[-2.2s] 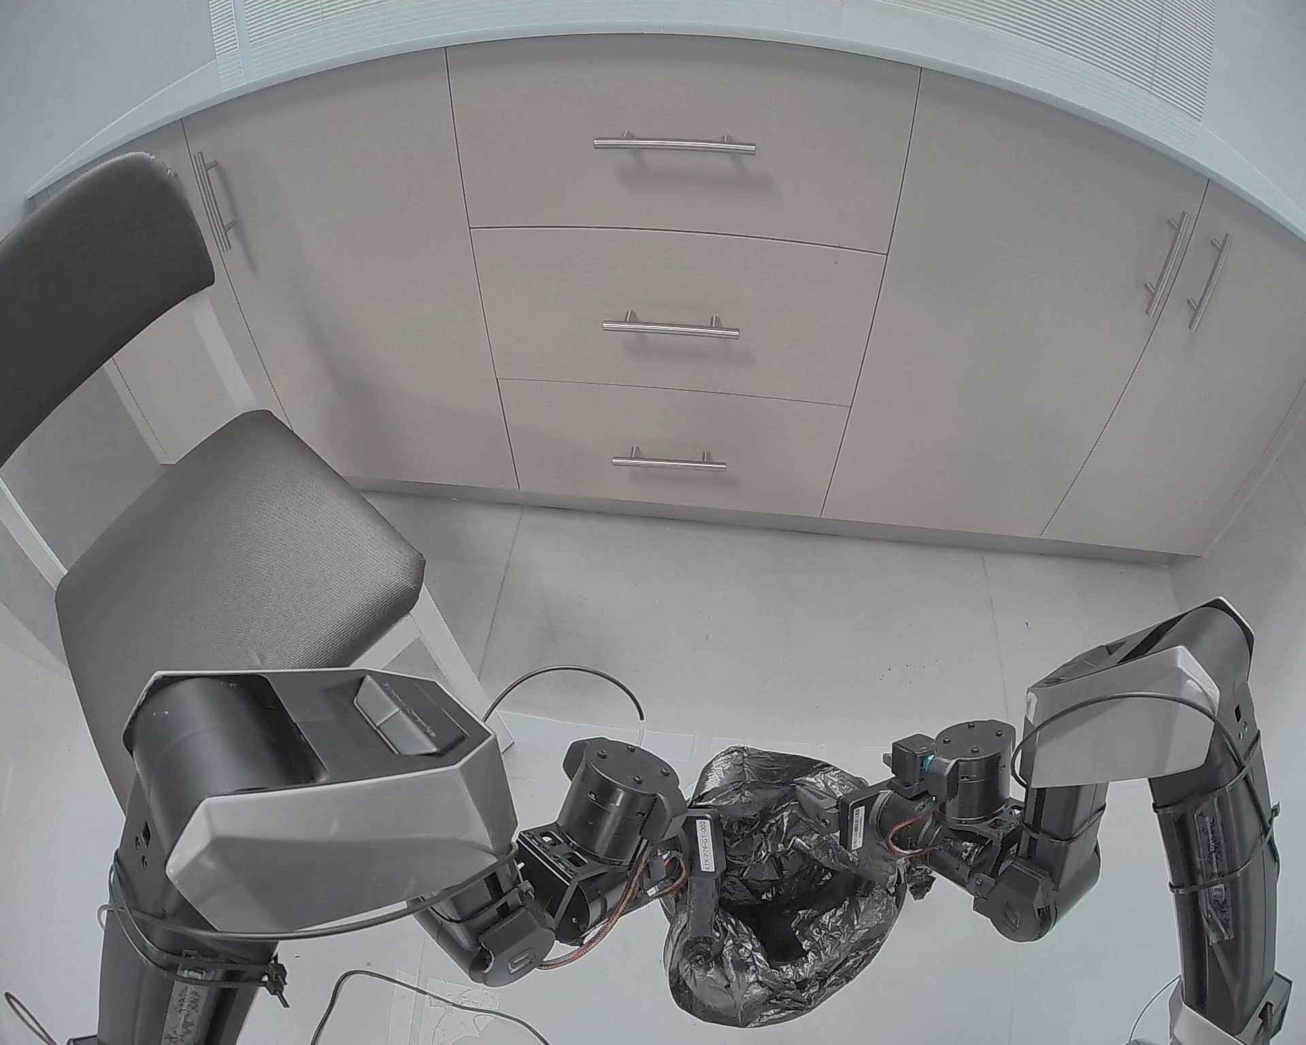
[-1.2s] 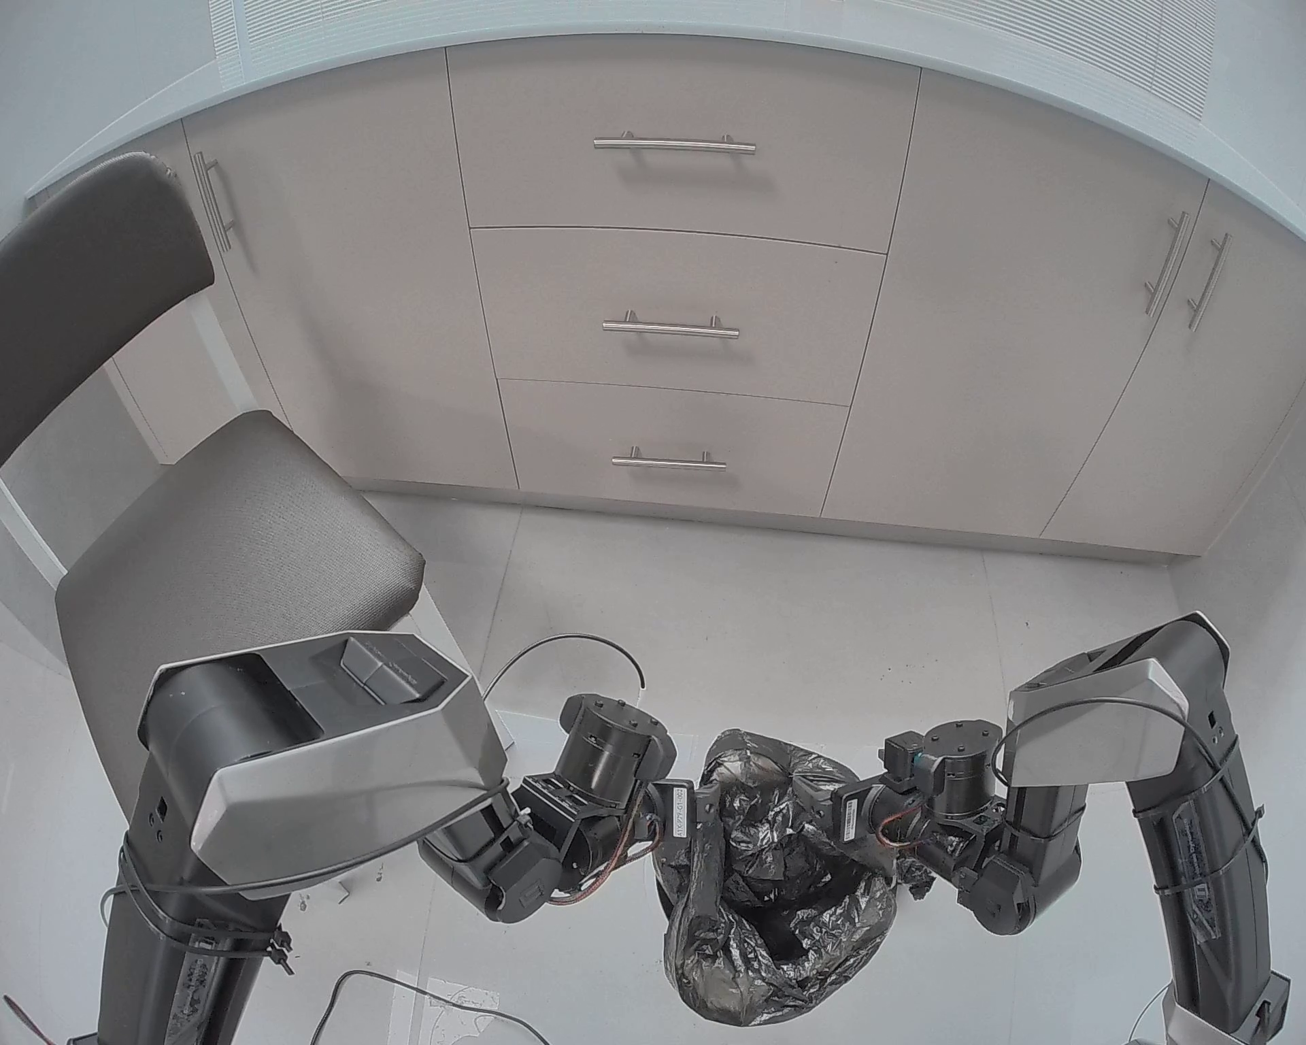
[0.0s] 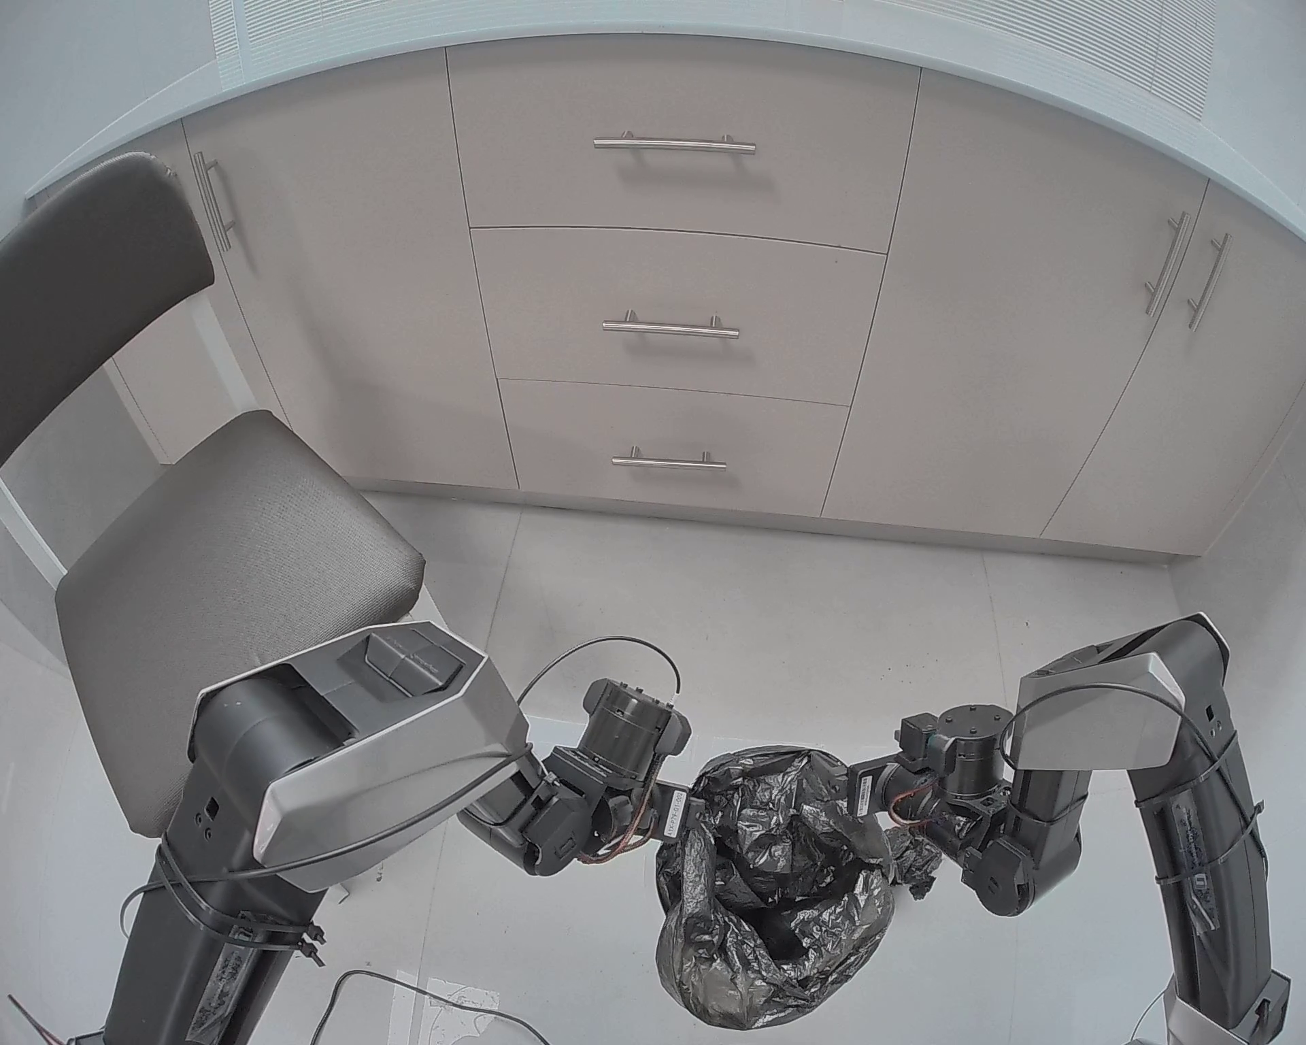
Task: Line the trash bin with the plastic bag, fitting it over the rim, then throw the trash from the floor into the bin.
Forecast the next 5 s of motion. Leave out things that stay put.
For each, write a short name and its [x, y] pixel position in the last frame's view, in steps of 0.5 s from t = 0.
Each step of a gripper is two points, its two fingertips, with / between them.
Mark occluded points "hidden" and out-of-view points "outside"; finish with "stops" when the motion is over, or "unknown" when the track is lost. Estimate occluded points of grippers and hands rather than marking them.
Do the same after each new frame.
robot's left gripper: [604, 779]/[696, 802] [603, 790]/[694, 814] [608, 787]/[702, 802] [632, 757]/[732, 770] [637, 762]/[736, 781] [632, 767]/[728, 787] [608, 743]/[703, 766] [603, 734]/[692, 767] [588, 737]/[676, 771] [566, 764]/[651, 806] [563, 767]/[651, 804]
robot's right gripper: [819, 751]/[897, 732] [829, 757]/[905, 741] [830, 750]/[906, 737] [825, 744]/[901, 733] [821, 744]/[897, 733] [820, 740]/[896, 730] [818, 739]/[894, 728] [817, 739]/[894, 728] [813, 744]/[890, 733] [814, 748]/[890, 737] [815, 798]/[888, 770]

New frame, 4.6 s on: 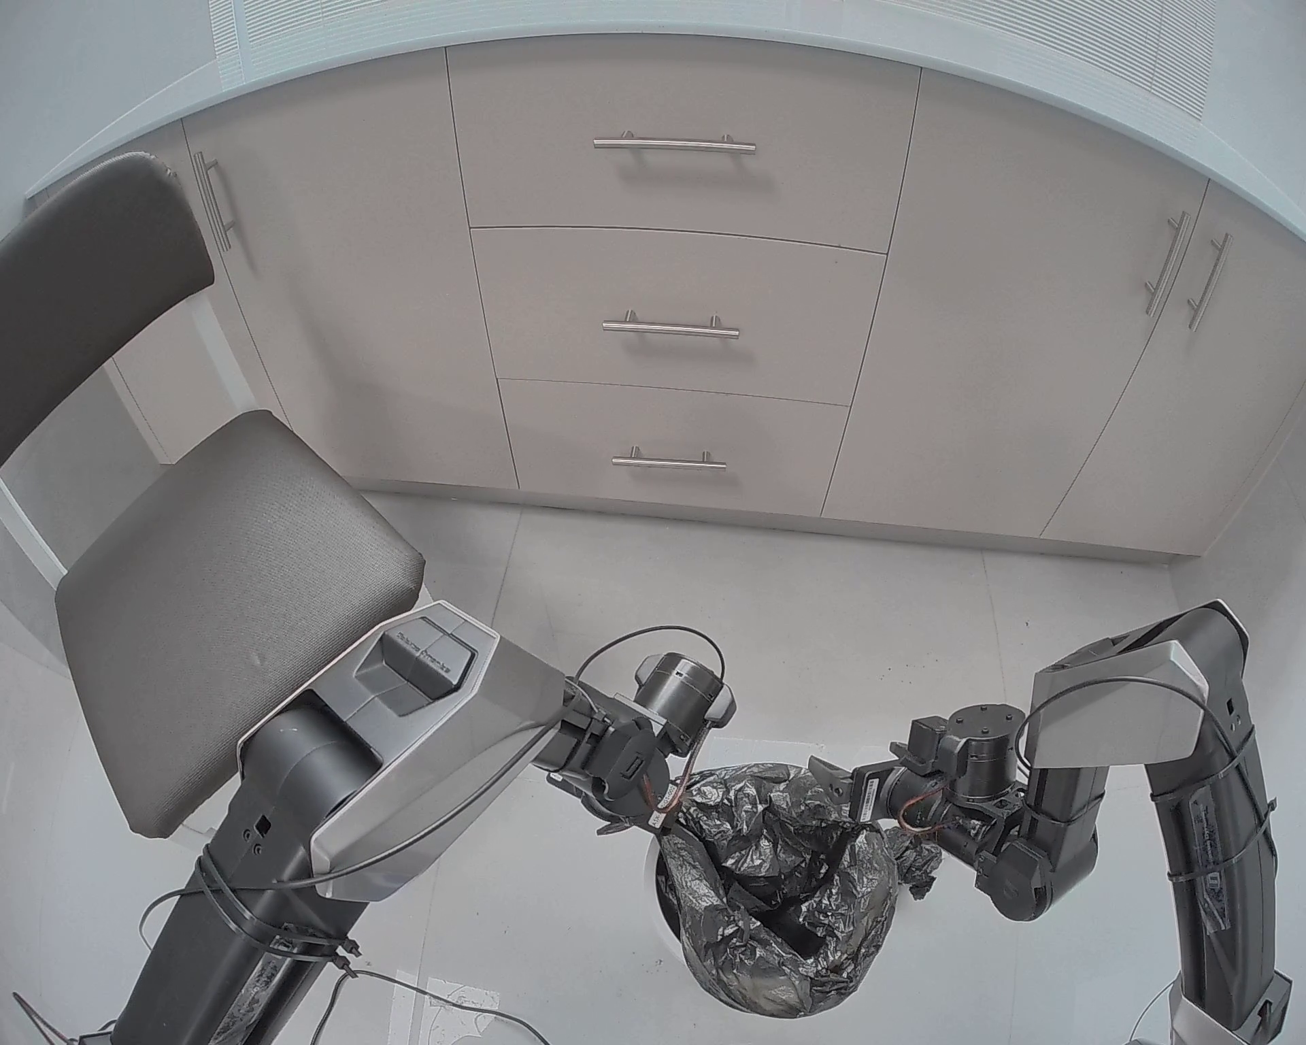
robot's left gripper: [565, 765]/[650, 807] [566, 767]/[654, 803] [612, 775]/[709, 799] [611, 771]/[709, 794] [611, 771]/[710, 794] [627, 799]/[727, 829] [626, 832]/[722, 873] [575, 868]/[665, 918] [550, 879]/[640, 932] [550, 882]/[644, 933] [573, 871]/[692, 899]
robot's right gripper: [815, 757]/[892, 744] [814, 802]/[888, 773] [803, 803]/[877, 777] [813, 787]/[892, 775] [809, 760]/[891, 755] [804, 753]/[885, 749] [801, 765]/[879, 760] [798, 771]/[875, 767] [796, 774]/[873, 769] [796, 777]/[873, 772] [814, 810]/[893, 796]

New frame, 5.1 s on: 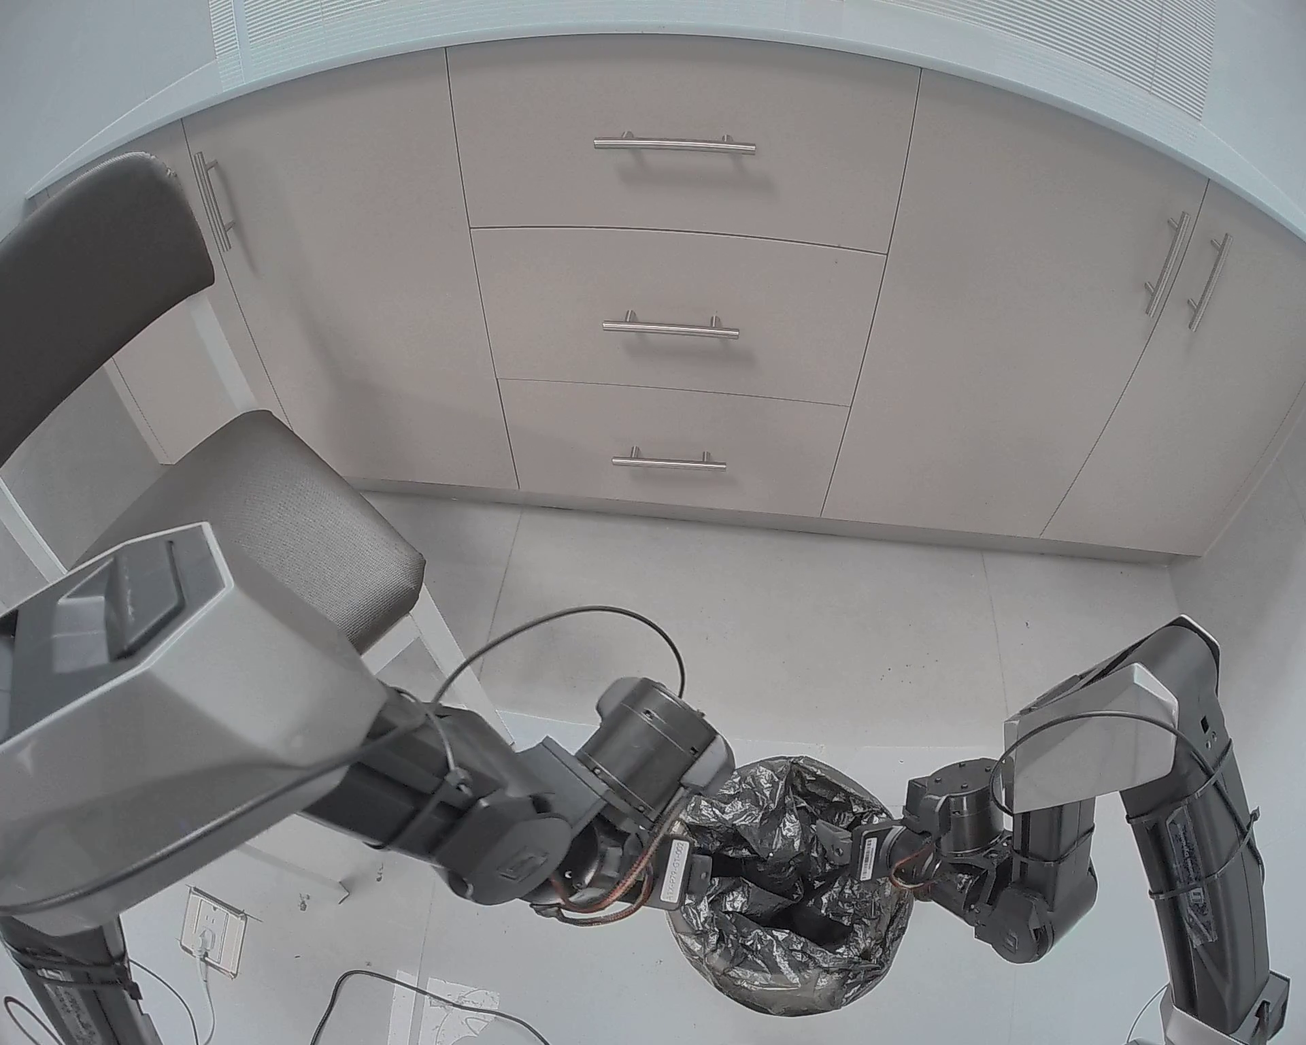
robot's left gripper: [574, 852]/[694, 875] [537, 802]/[651, 813] [559, 778]/[670, 791] [640, 705]/[745, 748] [666, 715]/[750, 778] [700, 739]/[778, 803] [689, 759]/[764, 820] [667, 774]/[743, 831] [684, 773]/[776, 810] [718, 759]/[844, 772] [361, 615]/[481, 601]
robot's right gripper: [824, 821]/[905, 807] [875, 838]/[959, 828] [878, 837]/[962, 834] [856, 823]/[933, 831] [863, 801]/[938, 813] [862, 800]/[938, 813] [862, 800]/[937, 813] [862, 801]/[937, 814] [863, 804]/[938, 816] [867, 808]/[942, 820] [903, 708]/[977, 723]

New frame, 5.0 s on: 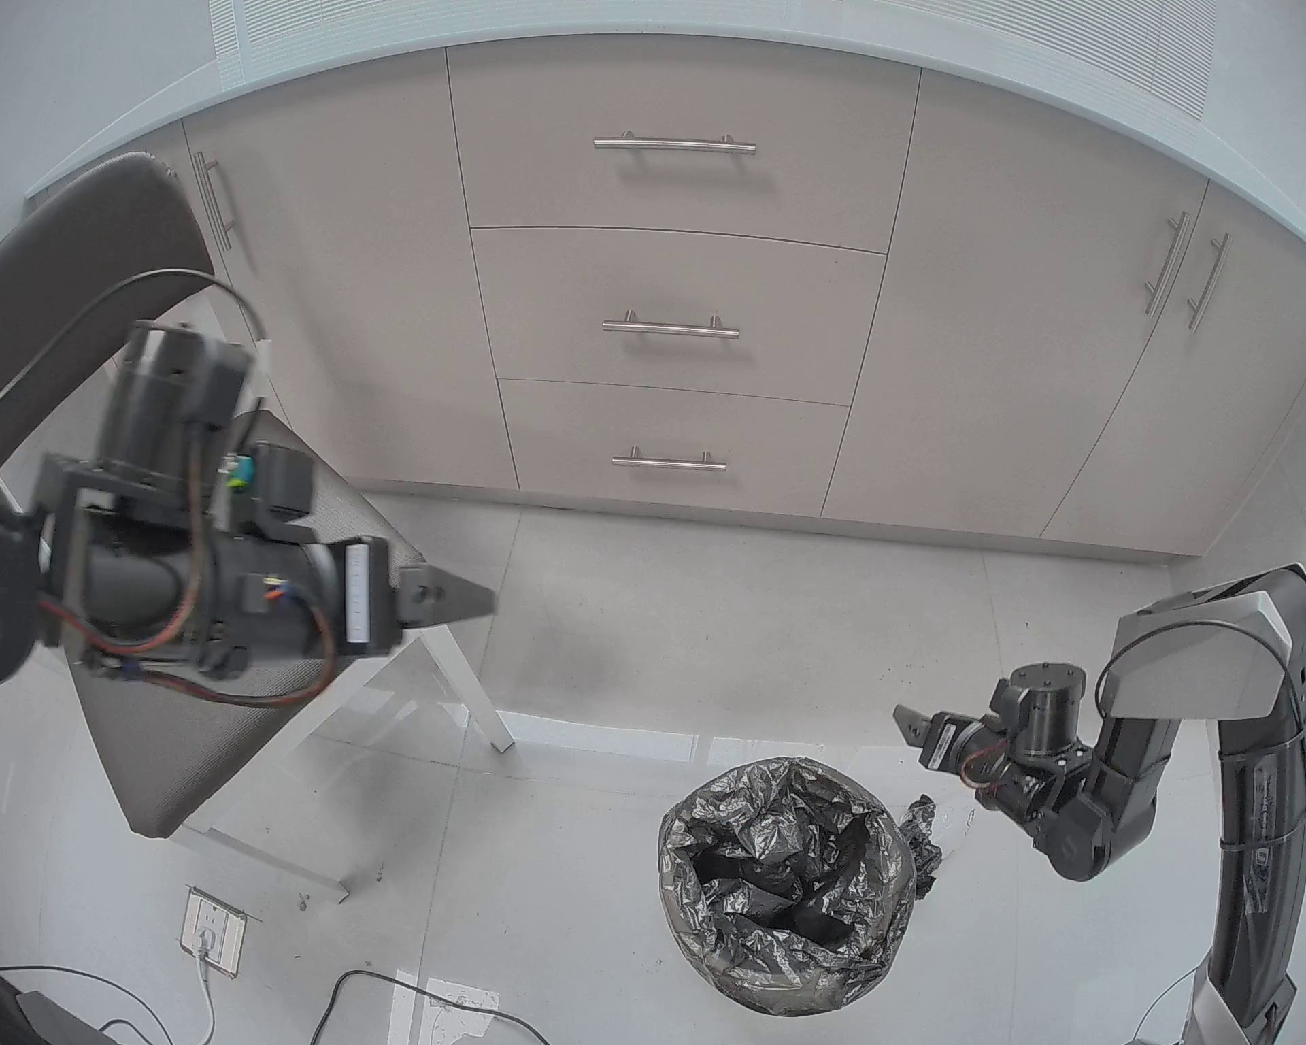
crumpled black plastic wad: [910, 847] [910, 847] [910, 847] [909, 845] [910, 846] [918, 872] [926, 884] [928, 888] stops
robot's left gripper: [361, 615]/[481, 601] [113, 654]/[197, 631] [93, 798]/[164, 793] [122, 873]/[193, 885] [121, 879]/[193, 894] [123, 883]/[195, 898] [127, 887]/[199, 905] stops
robot's right gripper: [903, 708]/[977, 723] [925, 576]/[994, 598] [911, 648]/[978, 656] [914, 802]/[978, 796] [919, 820]/[984, 812] [939, 857]/[1001, 837] [960, 841]/[1023, 823] [979, 855]/[1043, 836] [972, 888]/[1040, 879] [954, 893]/[1012, 864] [939, 887]/[991, 850]

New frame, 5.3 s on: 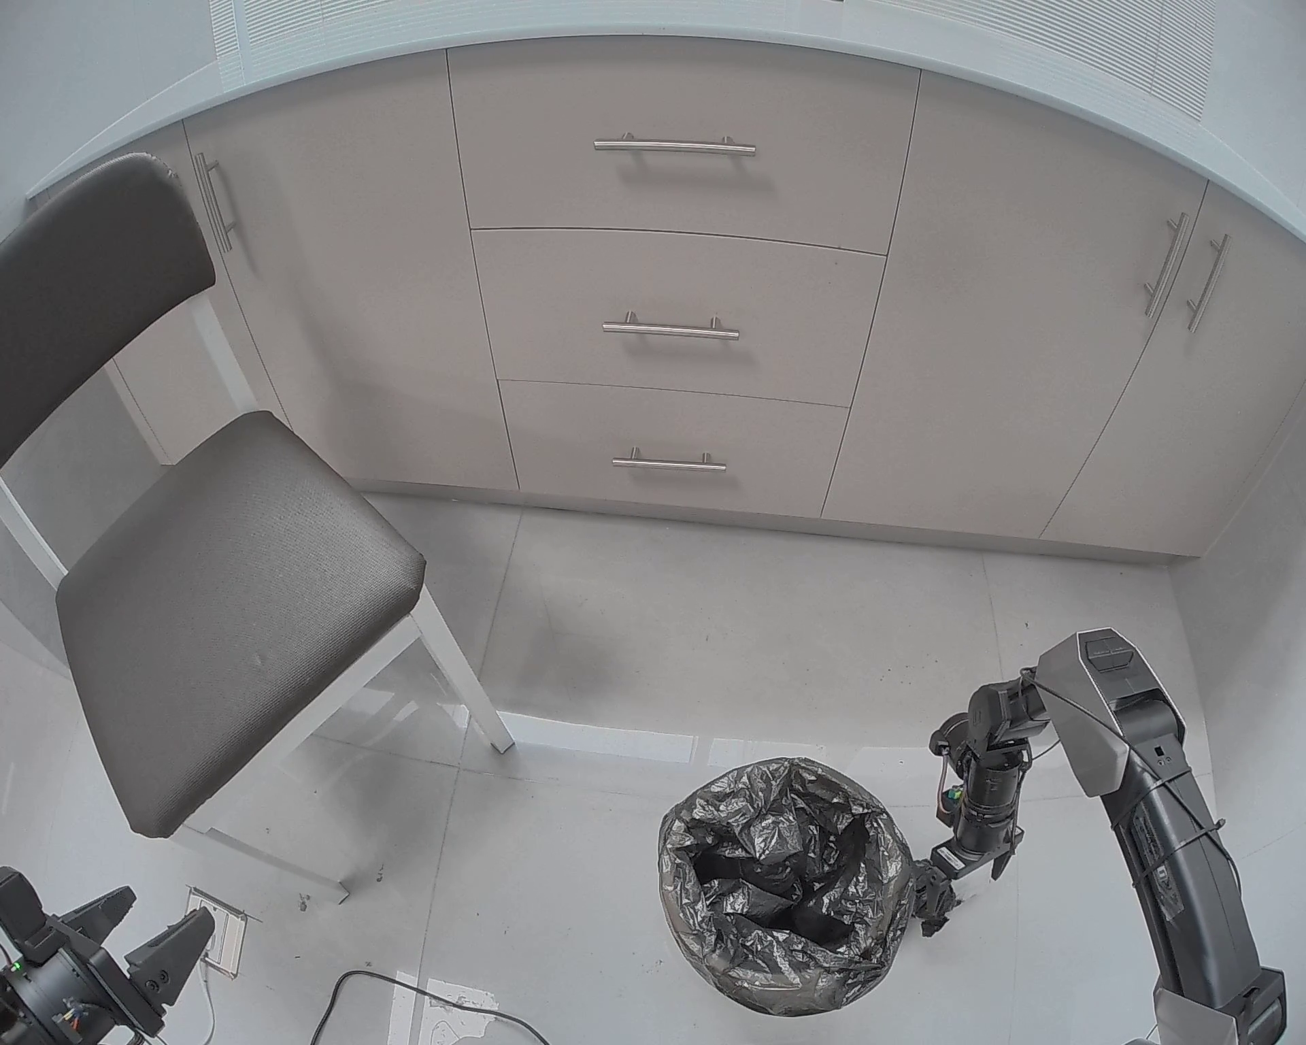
crumpled black plastic wad: [922, 896] [922, 894] [922, 892] [920, 888] [919, 892] [942, 896] [969, 881] [991, 841] [997, 787] [960, 796] [918, 820]
robot's left gripper: [134, 894]/[207, 914] [135, 895]/[208, 915] [135, 895]/[208, 915] [135, 896]/[208, 915] [135, 896]/[208, 915] [135, 898]/[209, 918] [131, 896]/[204, 918] [130, 896]/[202, 920] [134, 906]/[205, 954] [103, 901]/[174, 941] [61, 891]/[128, 906]
robot's right gripper: [939, 907]/[997, 873] [917, 931]/[984, 904] [898, 890]/[967, 871] [898, 877]/[954, 866] [916, 870]/[919, 869] [951, 900]/[954, 899] [983, 872]/[987, 871] [1008, 815]/[1011, 815] [1024, 746]/[1028, 745] [987, 749]/[992, 748] [936, 780]/[941, 778]

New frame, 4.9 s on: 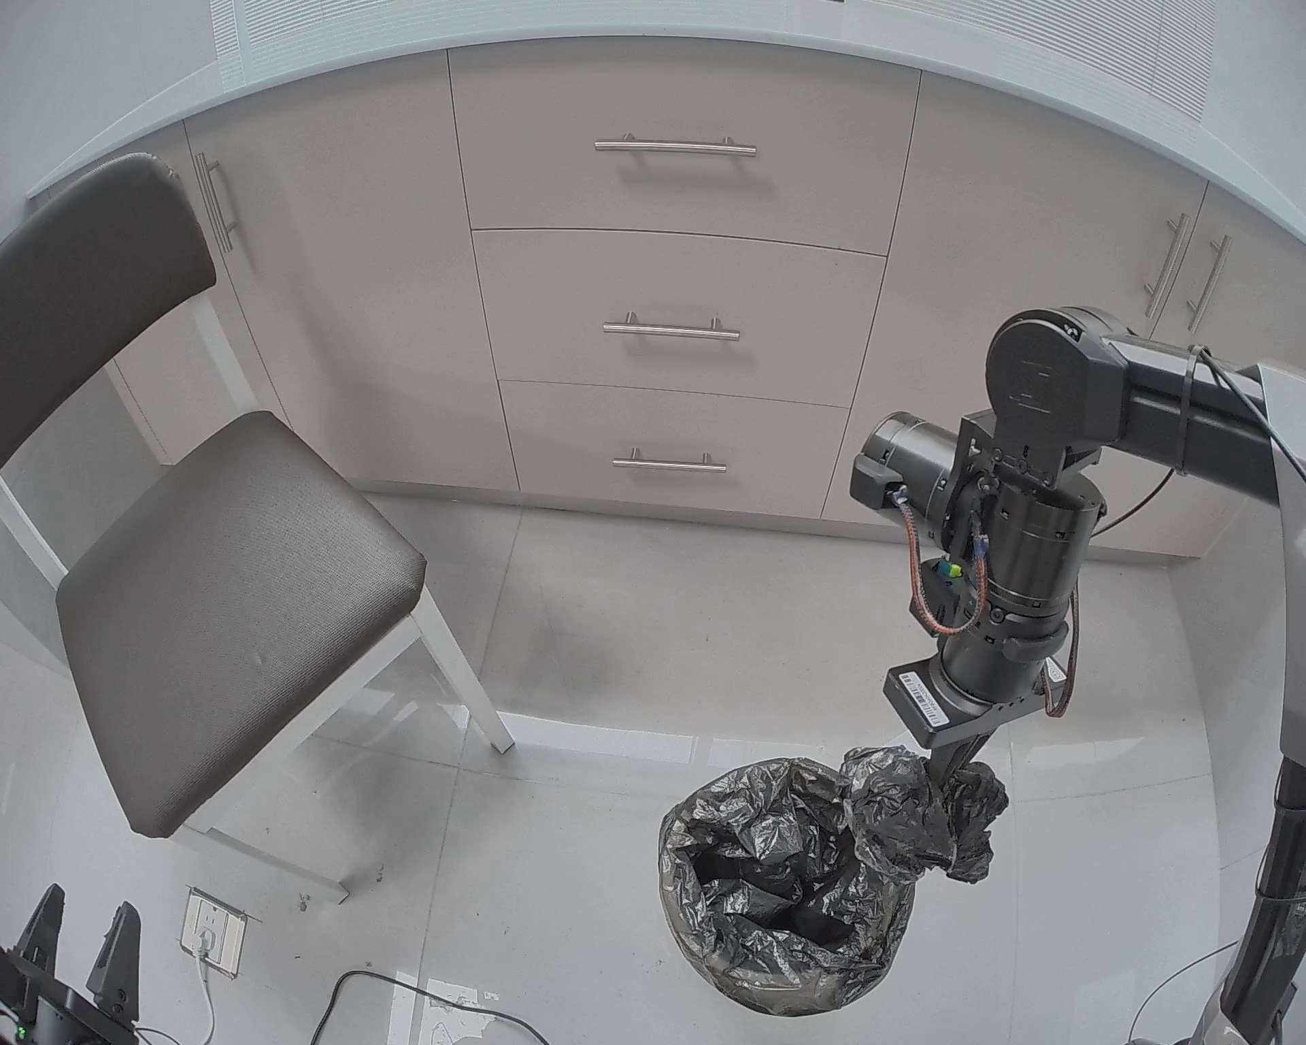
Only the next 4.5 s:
crumpled black plastic wad: [922, 814] [900, 845] [839, 912] [818, 915] [798, 918] [790, 918] [790, 923] [790, 925] [780, 908] [780, 904]
robot's left gripper: [64, 891]/[131, 908] [39, 881]/[109, 891] [58, 882]/[137, 915] [55, 884]/[133, 907] stops
robot's right gripper: [939, 776]/[944, 774] [910, 812]/[915, 810] [850, 881]/[855, 878] [846, 877]/[850, 875] [802, 867]/[824, 859] [764, 879]/[867, 845] [805, 883]/[810, 882] [798, 907]/[802, 906] [779, 891]/[783, 890] [778, 877]/[782, 875]

